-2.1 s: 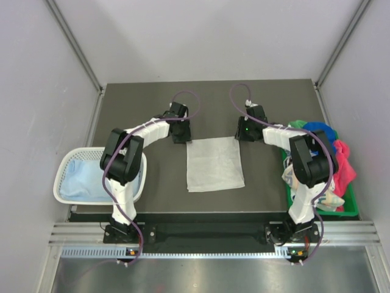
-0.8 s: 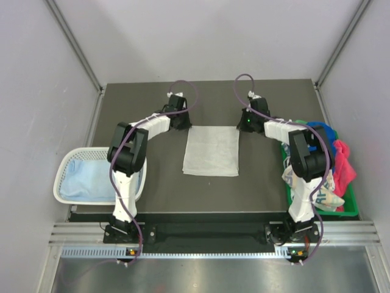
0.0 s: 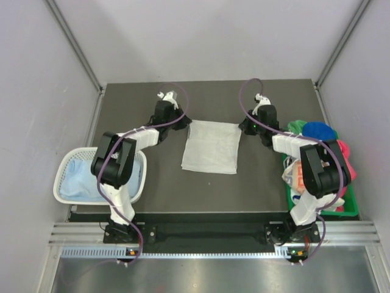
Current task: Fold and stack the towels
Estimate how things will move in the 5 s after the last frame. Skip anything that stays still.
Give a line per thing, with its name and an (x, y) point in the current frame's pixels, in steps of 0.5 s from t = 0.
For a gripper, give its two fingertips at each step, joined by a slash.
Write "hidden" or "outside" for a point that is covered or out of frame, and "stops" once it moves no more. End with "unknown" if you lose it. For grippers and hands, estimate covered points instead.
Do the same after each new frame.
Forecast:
light grey towel: (211, 147) (211, 149) (211, 149) (211, 149) (210, 150) (210, 152) (209, 155) stops
robot's left gripper: (191, 121)/(191, 121) (189, 124)/(190, 124) (184, 124)/(188, 123) (193, 138)/(194, 138) (190, 139)/(191, 139) (187, 138)/(188, 138) (176, 135)/(178, 134) (183, 119)/(188, 117) (192, 139)/(197, 138) (184, 151)/(188, 151) (181, 155)/(187, 154)
robot's right gripper: (240, 126)/(240, 126) (236, 131)/(236, 131) (233, 131)/(233, 131) (234, 131)/(234, 131) (235, 135)/(235, 135) (234, 143)/(234, 143) (234, 150)/(234, 150) (236, 155)/(239, 155) (236, 148)/(242, 149) (234, 156)/(237, 156) (238, 163)/(239, 163)

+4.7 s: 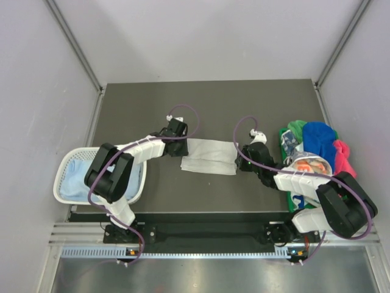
robot's left gripper: (182, 154)/(187, 154) (180, 153)/(188, 153) (182, 154)/(189, 152) (181, 156)/(187, 154) (182, 154)/(185, 154) (183, 152)/(185, 152) (184, 149)/(184, 149) (184, 148)/(184, 148) (182, 148)/(182, 148) (182, 162)/(182, 162) (183, 164)/(183, 164)
robot's right gripper: (236, 160)/(237, 160) (238, 161)/(241, 161) (236, 160)/(242, 161) (236, 162)/(239, 163) (234, 158)/(239, 159) (234, 161)/(238, 162) (235, 159)/(235, 159) (236, 153)/(236, 153) (237, 152)/(237, 152) (238, 165)/(238, 165) (236, 168)/(236, 168)

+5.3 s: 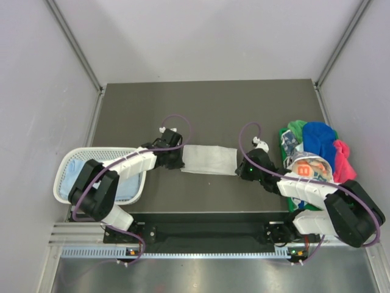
robot's left gripper: (181, 167)/(183, 166) (185, 143)/(186, 143) (191, 143)/(191, 143) (187, 146)/(188, 146) (186, 135)/(191, 134) (184, 152)/(189, 151) (172, 156)/(184, 153) (178, 162)/(190, 160) (185, 167)/(191, 166) (176, 175)/(188, 173) (147, 130)/(160, 125)
robot's right gripper: (236, 171)/(237, 171) (236, 156)/(239, 157) (218, 149)/(219, 149) (223, 151)/(223, 151) (222, 151)/(222, 151) (223, 152)/(223, 152) (224, 152)/(224, 152) (226, 152)/(226, 152) (229, 152)/(229, 152) (217, 151)/(218, 151) (188, 161)/(198, 159)

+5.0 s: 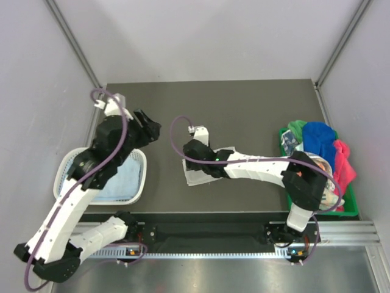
light grey towel: (212, 166) (212, 166) (212, 166) (196, 167) (170, 168) (142, 171) (128, 176) (118, 177) (114, 177) (111, 177) (110, 177)
robot's left gripper: (146, 130)/(160, 125) (136, 133)/(150, 128) (132, 131)/(147, 126) (128, 128)/(142, 123) (125, 126)/(139, 121) (126, 133)/(139, 130) (119, 141)/(132, 138) (122, 142)/(135, 140) (124, 143)/(137, 140) (125, 143)/(138, 141) (127, 121)/(140, 119)
robot's right gripper: (188, 162)/(198, 159) (185, 173)/(198, 168) (186, 175)/(194, 171) (192, 173)/(192, 173) (175, 171)/(175, 171) (126, 163)/(126, 163) (103, 167)/(103, 167) (94, 167)/(94, 167) (92, 166)/(92, 166) (87, 165)/(98, 167) (108, 152)/(122, 149)

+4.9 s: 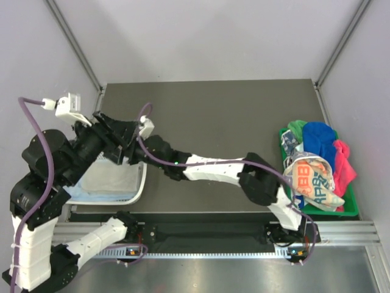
striped rabbit-print towel: (312, 181) (312, 181) (312, 181) (311, 181) (311, 181) (316, 171) (320, 161) (310, 153) (268, 158) (227, 164) (200, 168)
robot's left gripper: (125, 123)/(138, 121) (170, 119)/(181, 117) (187, 143)/(197, 143) (188, 147)/(198, 146) (187, 146)/(197, 146) (187, 146)/(197, 146) (186, 146)/(196, 147) (184, 140)/(195, 140) (154, 110)/(166, 106) (158, 129)/(168, 124) (161, 152)/(170, 147)
robot's right gripper: (105, 154)/(119, 152) (202, 126)/(220, 129) (276, 157)/(293, 169) (284, 158)/(302, 172) (298, 160)/(313, 170) (317, 149)/(317, 149) (337, 136)/(337, 136) (345, 104)/(345, 104) (240, 62)/(240, 62) (225, 165)/(225, 165) (224, 200)/(227, 200)

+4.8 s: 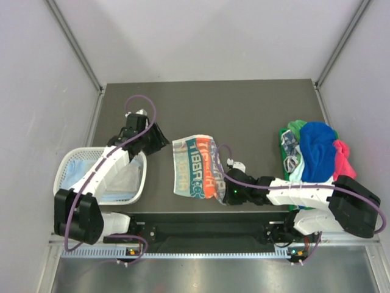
striped rabbit-print towel: (199, 168) (202, 170) (202, 170) (203, 170) (205, 167) (205, 169) (205, 170) (205, 170) (206, 167) (208, 161) (210, 154)
robot's left gripper: (160, 148)/(169, 143) (167, 149)/(175, 145) (171, 144)/(179, 140) (175, 144)/(175, 144) (172, 139)/(172, 139) (171, 141)/(171, 141) (170, 146)/(170, 146) (169, 147)/(169, 147) (168, 147)/(168, 147) (169, 145)/(169, 145) (177, 128)/(177, 128)
robot's right gripper: (224, 201)/(224, 201) (224, 177)/(234, 177) (226, 153)/(235, 154) (216, 147)/(225, 148) (222, 144)/(222, 144) (211, 150)/(214, 150) (220, 146)/(231, 146) (215, 150)/(225, 154) (217, 153)/(218, 154) (224, 145)/(224, 145) (233, 125)/(233, 125)

